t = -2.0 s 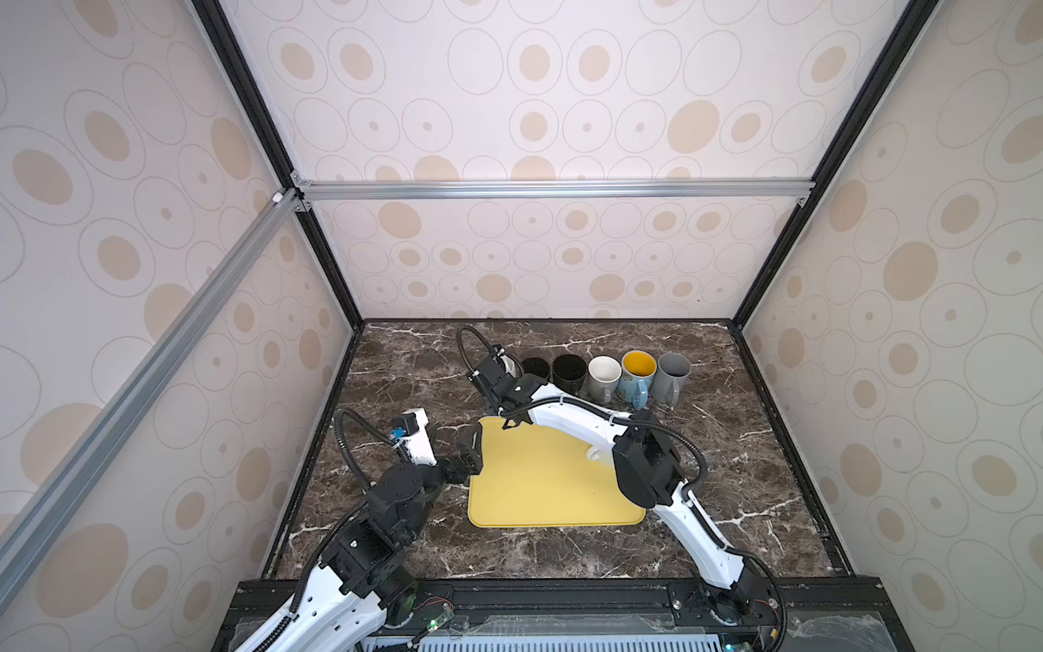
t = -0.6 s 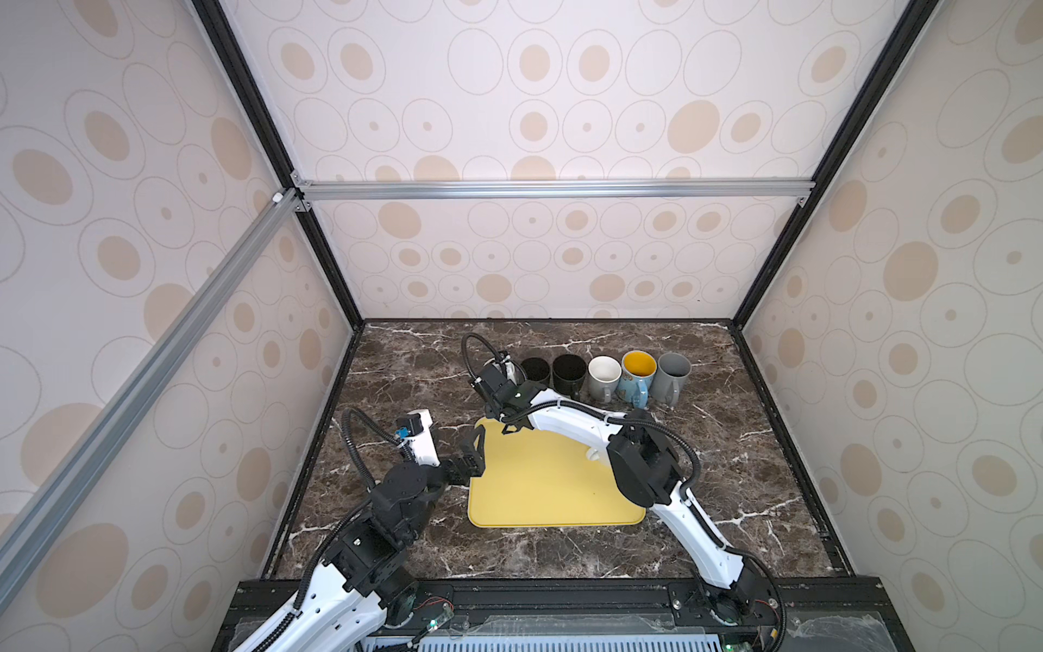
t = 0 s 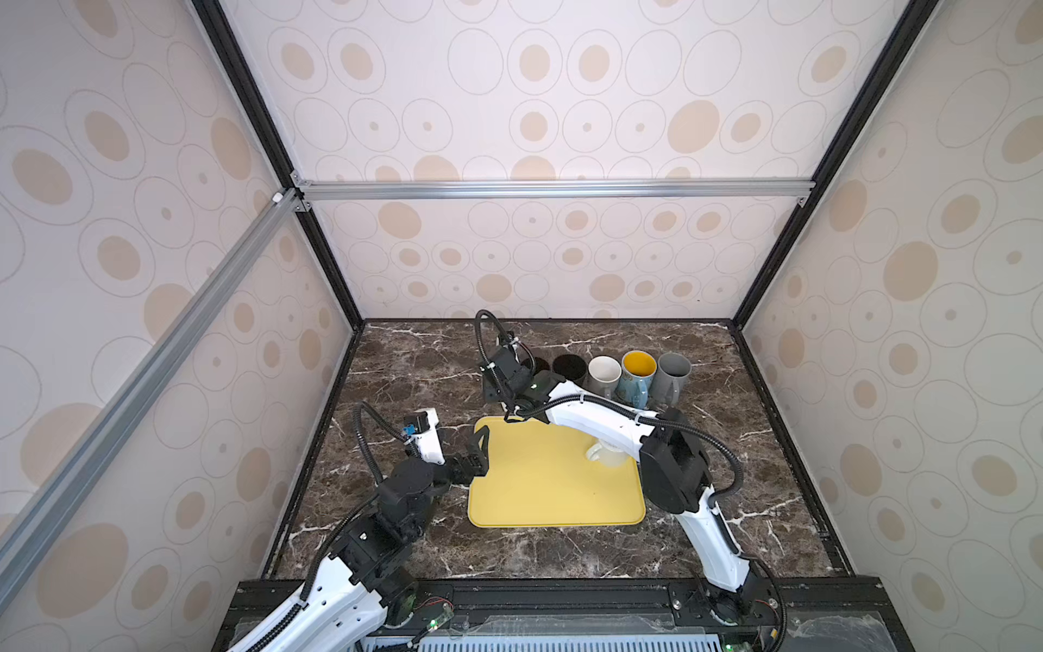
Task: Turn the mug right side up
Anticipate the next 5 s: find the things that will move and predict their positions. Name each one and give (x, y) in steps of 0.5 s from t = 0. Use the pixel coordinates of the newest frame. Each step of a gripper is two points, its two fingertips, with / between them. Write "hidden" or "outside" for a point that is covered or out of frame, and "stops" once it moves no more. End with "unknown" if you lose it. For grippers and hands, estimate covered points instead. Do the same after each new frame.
white mug with red interior: (611, 442) (611, 442) (611, 442) (611, 442) (612, 442) (614, 442) (616, 440) (616, 440) (616, 440) (611, 436) (606, 418)
robot's left gripper: (447, 432)/(486, 429) (455, 433)/(494, 432) (484, 427)/(521, 434) (535, 424)/(567, 442) (578, 434)/(599, 456) (593, 443)/(607, 459) (594, 443)/(605, 456) (597, 446)/(604, 455) (598, 447)/(602, 452) (596, 444)/(599, 447) (589, 430)/(593, 434)
robot's right gripper: (488, 378)/(509, 377) (488, 357)/(511, 355) (523, 390)/(547, 383) (620, 411)/(648, 409) (635, 425)/(662, 423) (638, 428)/(665, 426) (638, 429)/(665, 427) (638, 430)/(666, 428) (638, 430)/(665, 428) (637, 431)/(664, 429) (644, 435)/(669, 436)

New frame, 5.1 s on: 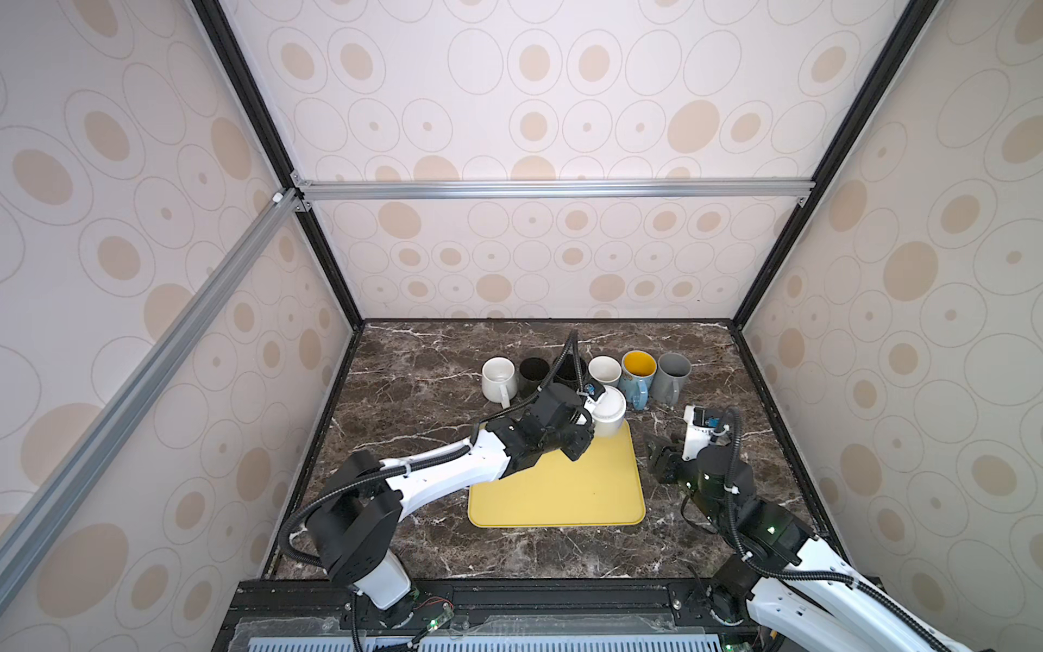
white mug with red interior: (605, 411) (601, 378) (588, 365) (588, 365) (588, 365) (585, 363) (582, 361) (579, 355) (555, 345) (506, 347) (468, 360)
robot's left gripper: (590, 424)/(594, 428) (584, 400)/(588, 403) (578, 394)/(580, 396) (580, 394)/(580, 395) (580, 395)/(580, 396) (579, 394)/(579, 396) (578, 393)/(578, 395) (560, 386)/(570, 399) (486, 412)/(525, 413) (456, 447)/(496, 446) (440, 459)/(478, 454)
robot's right gripper: (647, 434)/(671, 435) (628, 434)/(647, 429) (617, 431)/(630, 420) (605, 414)/(611, 404) (594, 401)/(596, 394) (586, 393)/(586, 389) (583, 392)/(583, 390) (581, 386)/(582, 386) (564, 369)/(568, 369) (512, 368)/(517, 367) (473, 379)/(478, 377)

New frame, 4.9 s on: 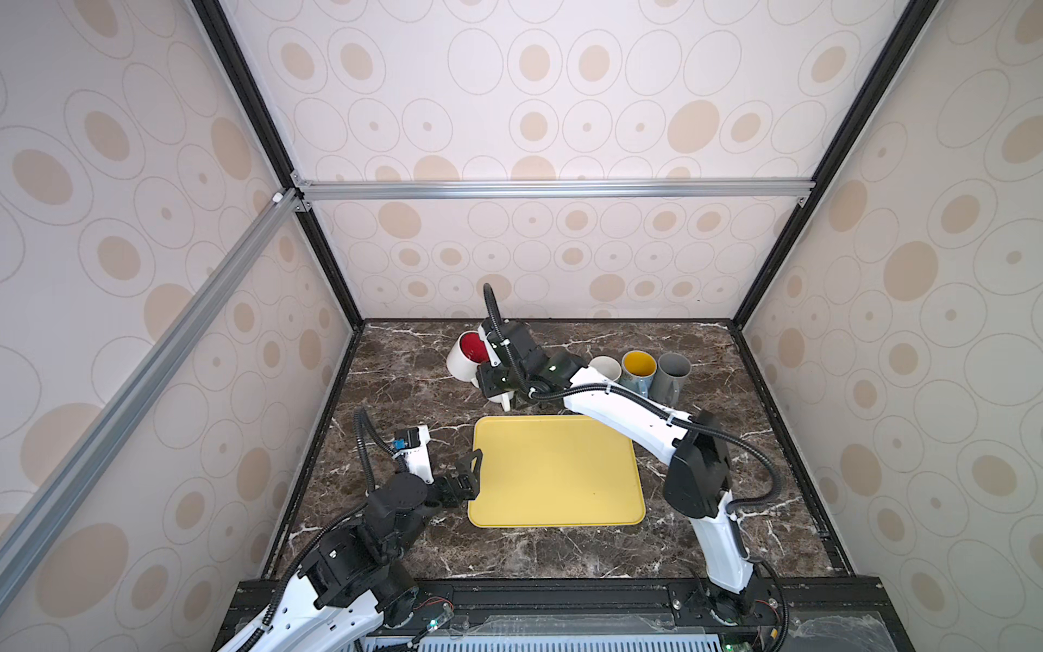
white mug with red interior: (469, 357) (464, 373) (464, 374) (464, 378) (464, 385) stops
robot's left gripper: (441, 458)/(480, 454) (435, 460)/(473, 454) (434, 461)/(472, 454) (434, 461)/(472, 455) (434, 464)/(472, 457) (434, 464)/(472, 457) (435, 465)/(473, 458) (435, 464)/(472, 457) (434, 440)/(477, 434) (361, 429)/(407, 413) (379, 423)/(422, 414)
robot's right gripper: (478, 375)/(483, 374) (472, 389)/(476, 388) (471, 389)/(475, 388) (470, 391)/(475, 390) (471, 400)/(475, 399) (471, 400)/(476, 398) (470, 401)/(476, 399) (465, 399)/(478, 395) (496, 382)/(512, 376) (622, 413)/(667, 402) (658, 419)/(705, 418)

